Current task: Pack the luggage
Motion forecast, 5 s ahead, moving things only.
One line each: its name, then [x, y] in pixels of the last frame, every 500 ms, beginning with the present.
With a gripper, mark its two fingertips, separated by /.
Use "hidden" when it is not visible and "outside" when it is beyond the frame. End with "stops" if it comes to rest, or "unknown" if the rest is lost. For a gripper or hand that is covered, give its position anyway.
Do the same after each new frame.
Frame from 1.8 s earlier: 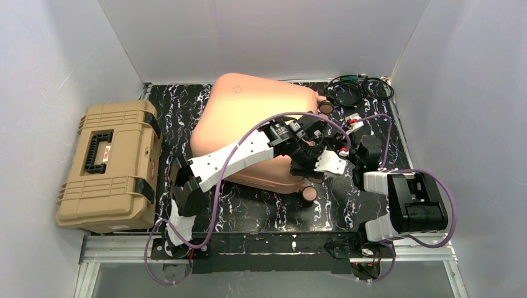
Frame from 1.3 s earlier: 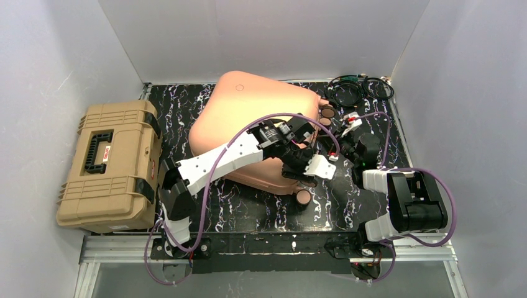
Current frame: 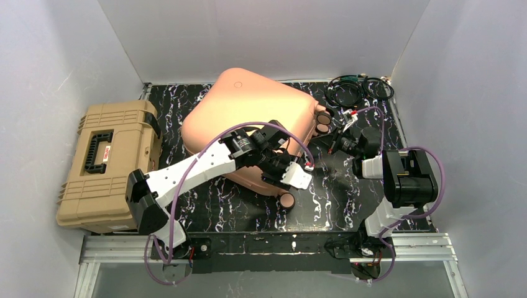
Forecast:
pink hard-shell suitcase: [253, 133] [265, 128] [278, 130] [277, 131] [274, 132] [273, 132] [273, 133] [273, 133] [271, 134] [270, 136] [268, 139]
robot's left gripper: [289, 175]/[283, 187] [243, 230]/[242, 230] [245, 212]/[245, 213] [257, 165]/[257, 167] [306, 171]/[296, 194] [323, 160]/[315, 185] [323, 171]/[318, 182] [310, 180]/[303, 191] [301, 182]/[293, 192] [277, 197]/[269, 206] [273, 197]/[265, 206]
robot's right gripper: [313, 138]/[313, 138] [329, 125]/[329, 125] [338, 125]/[338, 125] [325, 139]/[325, 139] [327, 140]/[327, 140] [334, 143]/[334, 143] [336, 144]/[336, 144] [338, 140]/[338, 140] [341, 136]/[341, 136] [357, 132]/[357, 132] [351, 136]/[357, 130]

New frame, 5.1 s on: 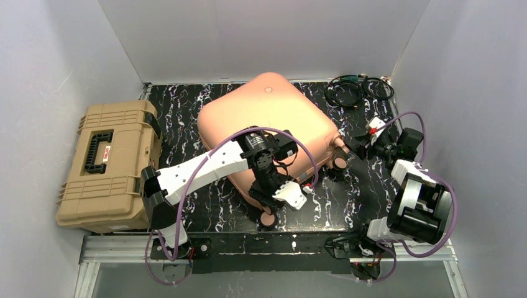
robot's left gripper: [273, 197]/[265, 206] [274, 196]/[266, 206] [275, 194]/[268, 205] [281, 186]/[276, 198] [282, 175]/[278, 187] [281, 174]/[278, 186] [279, 168]/[278, 174] [277, 164]/[276, 165] [275, 165]/[275, 167] [272, 171]/[272, 172] [272, 173]/[271, 174]
robot's right gripper: [348, 144]/[355, 137] [336, 168]/[338, 158] [339, 172]/[340, 157] [365, 160]/[383, 145] [352, 155]/[362, 148] [331, 154]/[341, 143] [332, 147]/[342, 138] [328, 145]/[337, 137] [328, 146]/[343, 135] [330, 143]/[340, 135] [331, 137]/[340, 130]

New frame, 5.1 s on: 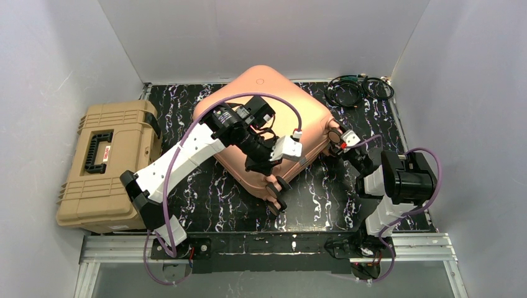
pink hard-shell suitcase: [264, 132] [264, 132] [262, 131] [262, 131] [262, 131] [262, 131] [261, 131] [255, 132] [244, 136] [238, 138] [235, 141]
robot's left gripper: [270, 174]/[270, 175] [269, 176]/[269, 177] [268, 180]/[268, 181] [274, 174]/[267, 192] [285, 180]/[275, 201] [283, 177]/[271, 200] [280, 184]/[272, 195] [273, 188]/[264, 200] [259, 200]/[250, 211] [257, 206]/[248, 217] [255, 209]/[245, 220]
robot's right gripper: [330, 140]/[340, 131] [331, 135]/[337, 129] [329, 134]/[329, 133] [330, 135]/[330, 135] [330, 136]/[330, 136] [330, 136]/[330, 136] [331, 136]/[331, 136] [328, 133]/[328, 133] [312, 134]/[312, 134] [318, 136]/[318, 136] [301, 121]/[301, 121]

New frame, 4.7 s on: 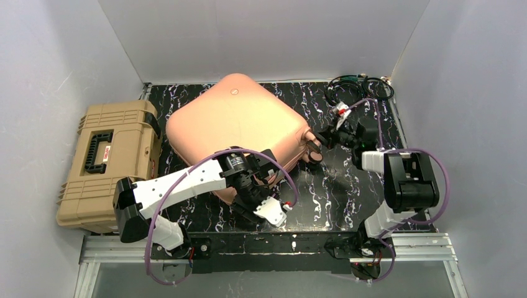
pink hard-shell suitcase: [238, 139] [233, 141] [234, 140] [236, 140] [240, 138] [244, 137] [248, 134] [252, 131] [256, 128] stops
robot's left gripper: [256, 207]/[246, 218] [256, 208]/[246, 219] [253, 178]/[243, 205] [187, 129]/[207, 150] [166, 150]/[172, 152] [170, 151]/[171, 151] [187, 117]/[189, 117] [180, 106]/[201, 116] [202, 149]/[222, 163] [202, 163]/[223, 173] [208, 165]/[218, 166]
robot's right gripper: [312, 132]/[312, 132] [294, 115]/[294, 115] [295, 114]/[295, 114] [295, 114]/[295, 114] [295, 114]/[295, 114] [296, 116]/[296, 116] [306, 130]/[306, 130] [311, 138]/[311, 138] stops

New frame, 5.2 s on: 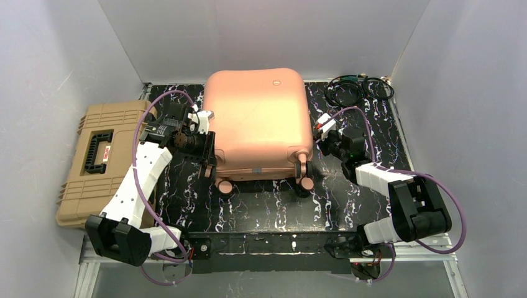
pink hard-shell suitcase: [259, 127] [257, 126] [255, 125] [250, 122] [247, 136] [245, 145] [243, 148] [243, 148] [243, 148] [251, 149] [278, 153]
robot's left gripper: [207, 163]/[215, 164] [206, 164]/[215, 169] [205, 167]/[214, 175] [210, 170]/[216, 182] [200, 184]/[204, 197] [185, 195]/[191, 218] [178, 148]/[197, 175] [167, 125]/[168, 126] [177, 127]/[178, 127] [200, 115]/[201, 115] [235, 107]/[241, 110]
robot's right gripper: [315, 136]/[315, 136] [318, 132]/[318, 132] [312, 112]/[312, 112] [298, 100]/[298, 100] [310, 114]/[310, 114] [321, 127]/[321, 127] [313, 109]/[320, 105] [310, 110]/[310, 110] [308, 112]/[308, 112] [327, 111]/[329, 110] [347, 120]/[354, 115]

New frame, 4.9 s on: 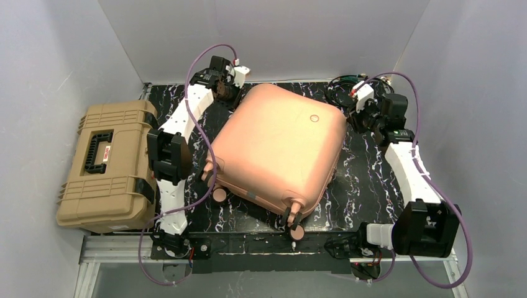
robot's left gripper: [236, 109]/[239, 111] [211, 105]/[231, 119] [207, 158]/[221, 177] [207, 158]/[221, 176] [208, 164]/[217, 174] stops
robot's right gripper: [346, 119]/[351, 115] [347, 135]/[360, 125] [342, 153]/[355, 140] [342, 154]/[355, 141] [340, 177]/[348, 162] [331, 181]/[336, 168] [334, 179]/[334, 172] [334, 175]/[339, 163] [332, 175]/[335, 165] [333, 172]/[336, 165] [333, 170]/[334, 168]

